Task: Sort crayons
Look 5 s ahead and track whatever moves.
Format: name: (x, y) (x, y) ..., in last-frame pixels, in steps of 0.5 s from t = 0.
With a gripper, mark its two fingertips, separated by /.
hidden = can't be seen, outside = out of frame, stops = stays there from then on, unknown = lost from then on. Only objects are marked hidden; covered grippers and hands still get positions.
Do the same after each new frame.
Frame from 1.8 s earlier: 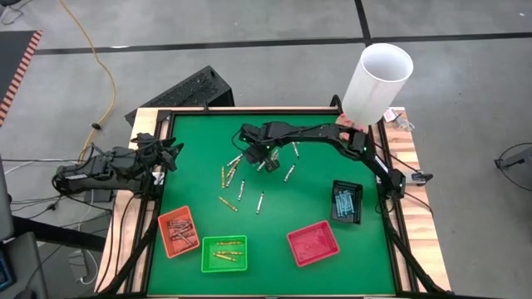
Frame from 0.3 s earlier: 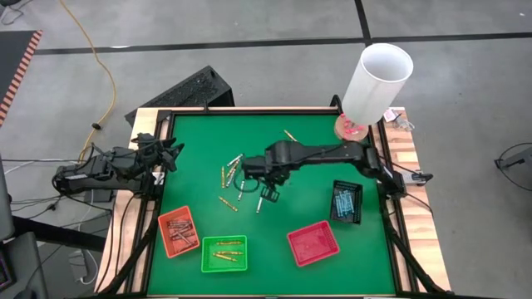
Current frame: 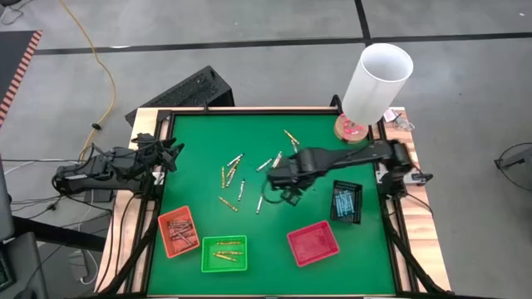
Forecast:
robot's right gripper: (302, 179)/(302, 179) (336, 188)/(336, 188) (344, 198)/(344, 198) (344, 198)/(344, 198) (344, 199)/(344, 199) (342, 200)/(346, 199) (340, 194)/(344, 192) (317, 166)/(321, 164) (295, 146)/(298, 142) (265, 150)/(266, 145) (238, 157)/(238, 152)

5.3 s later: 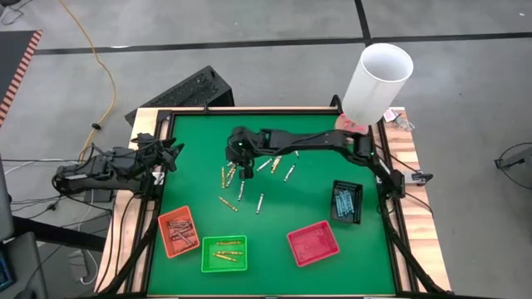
white-wrapped crayon: (235, 159) (235, 159) (235, 159) (234, 159) (235, 166) (237, 172) (238, 173) (238, 173) (238, 176) (239, 179) (239, 180)
yellow crayon: (223, 177) (223, 177) (223, 177) (223, 177) (219, 178) (214, 178) stops
yellow crayon: (233, 169) (233, 169) (233, 169) (233, 169) (235, 176) (236, 179) (236, 179) (237, 181) (238, 185) stops
white-wrapped crayon: (230, 178) (230, 178) (230, 178) (230, 178) (233, 182) (234, 185) (234, 185) (235, 185) (236, 187) stops
robot's right gripper: (229, 160)/(229, 155) (230, 162)/(230, 157) (234, 157)/(234, 153) (237, 156)/(237, 152) (240, 164)/(241, 160) (236, 161)/(237, 157) (234, 175)/(234, 171) (236, 173)/(236, 170) (236, 171)/(236, 167) (242, 174)/(241, 171) (239, 180)/(238, 177)

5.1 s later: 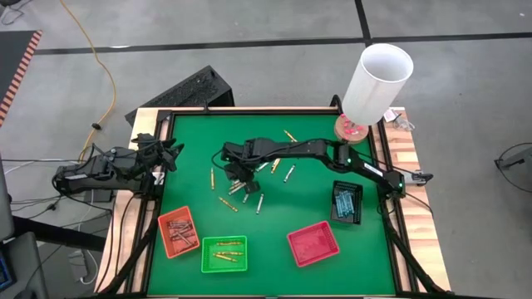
robot's right gripper: (239, 180)/(238, 177) (240, 181)/(239, 178) (241, 182)/(240, 178) (244, 181)/(242, 178) (244, 177)/(244, 176) (246, 171)/(246, 171) (259, 174)/(259, 174) (289, 213)/(289, 213) (300, 238)/(300, 238) (314, 233)/(314, 233) (315, 236)/(315, 236)

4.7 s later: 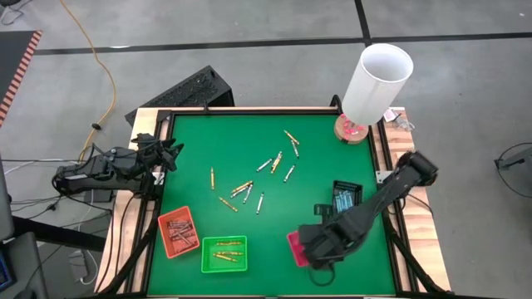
robot's right gripper: (313, 237)/(313, 237) (318, 238)/(318, 238) (319, 245)/(319, 245) (312, 250)/(312, 249) (312, 251)/(311, 248) (298, 232)/(297, 229) (287, 189)/(286, 186) (291, 178)/(288, 172) (291, 179)/(286, 172) (292, 179)/(288, 174) (291, 178)/(290, 176)

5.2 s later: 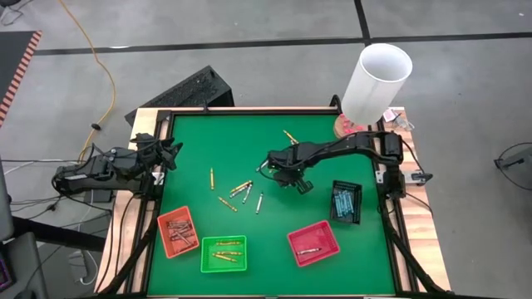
white-wrapped crayon: hidden hidden (313, 189) (313, 205) (313, 232) hidden hidden hidden hidden hidden hidden
robot's right gripper: (291, 177)/(291, 177) (286, 172)/(286, 172) (311, 174)/(311, 174) (310, 208)/(310, 208) (311, 235)/(311, 235) (315, 249)/(315, 248) (312, 245)/(312, 245) stops

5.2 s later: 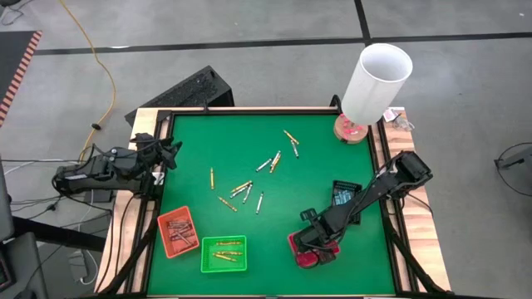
robot's right gripper: (311, 243)/(311, 241) (310, 245)/(309, 241) (308, 237)/(306, 233) (297, 189)/(297, 185) (297, 148)/(300, 145) (294, 152)/(297, 149) (294, 151)/(298, 147) (292, 152)/(298, 147) (295, 155)/(299, 151) (299, 156)/(299, 155) (293, 153)/(293, 153)

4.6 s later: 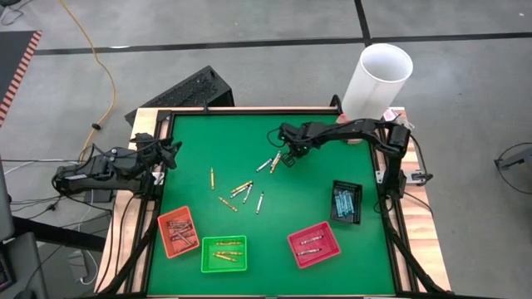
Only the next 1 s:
robot's right gripper: (298, 155)/(298, 155) (293, 155)/(293, 155) (310, 184)/(310, 184)

